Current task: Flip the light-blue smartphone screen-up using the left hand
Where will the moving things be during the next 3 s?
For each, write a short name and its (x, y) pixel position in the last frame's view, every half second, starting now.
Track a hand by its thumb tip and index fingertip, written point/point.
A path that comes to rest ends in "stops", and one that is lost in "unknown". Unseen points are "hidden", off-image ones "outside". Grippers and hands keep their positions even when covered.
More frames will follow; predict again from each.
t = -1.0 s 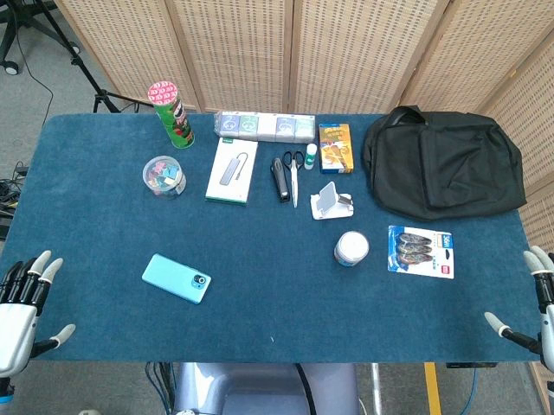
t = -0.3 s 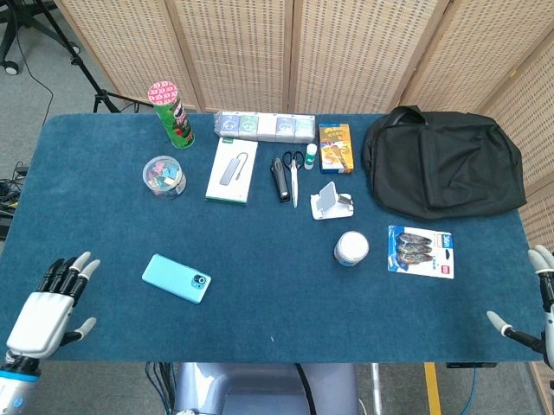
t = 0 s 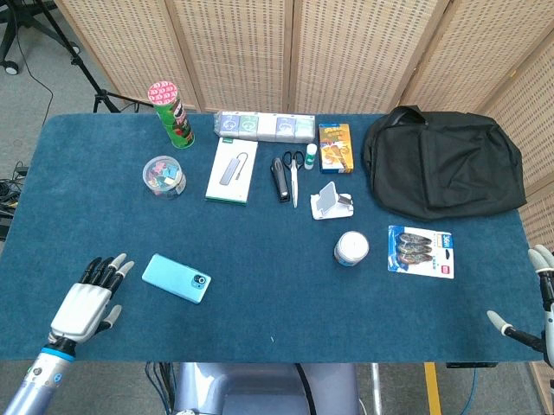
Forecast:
light-blue smartphone: (177, 278) (177, 278) (177, 278) (177, 278) (176, 277) (175, 270) (181, 256)
left robot hand: (119, 307)/(132, 263) (141, 297)/(154, 255) (157, 294)/(171, 255) (163, 294)/(178, 258) (164, 290)/(178, 262) (163, 281)/(174, 256) (167, 261)/(180, 227)

